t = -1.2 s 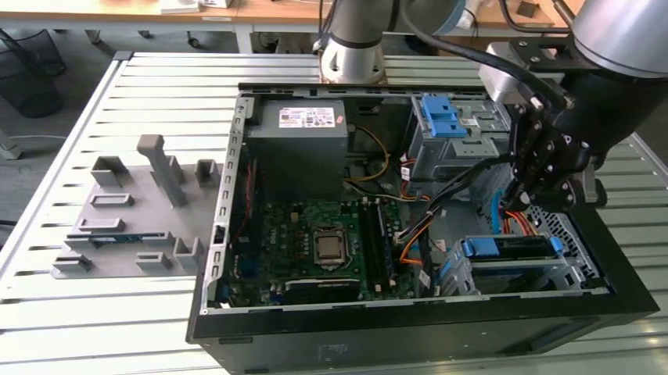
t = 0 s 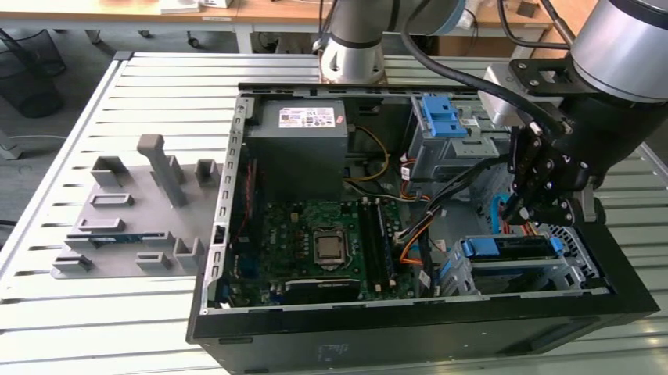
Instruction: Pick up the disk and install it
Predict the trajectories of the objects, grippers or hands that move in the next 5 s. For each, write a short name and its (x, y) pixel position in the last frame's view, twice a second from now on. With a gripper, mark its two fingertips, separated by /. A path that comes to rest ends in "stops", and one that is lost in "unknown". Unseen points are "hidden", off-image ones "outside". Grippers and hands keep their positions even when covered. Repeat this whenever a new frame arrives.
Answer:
gripper: (511, 216)/(513, 220) (510, 216)/(512, 221) (510, 216)/(512, 221) (511, 218)/(513, 223) (511, 219)/(513, 224) (511, 221)/(514, 226) (510, 224)/(512, 229) (509, 228)/(511, 233) (509, 230)/(511, 235) stops

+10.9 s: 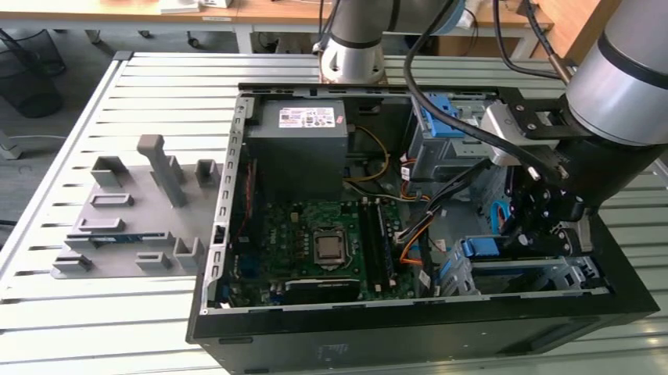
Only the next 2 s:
gripper: (509, 237)/(511, 243) (508, 234)/(513, 245) (510, 231)/(515, 242) (515, 226)/(519, 238) (517, 226)/(521, 234)

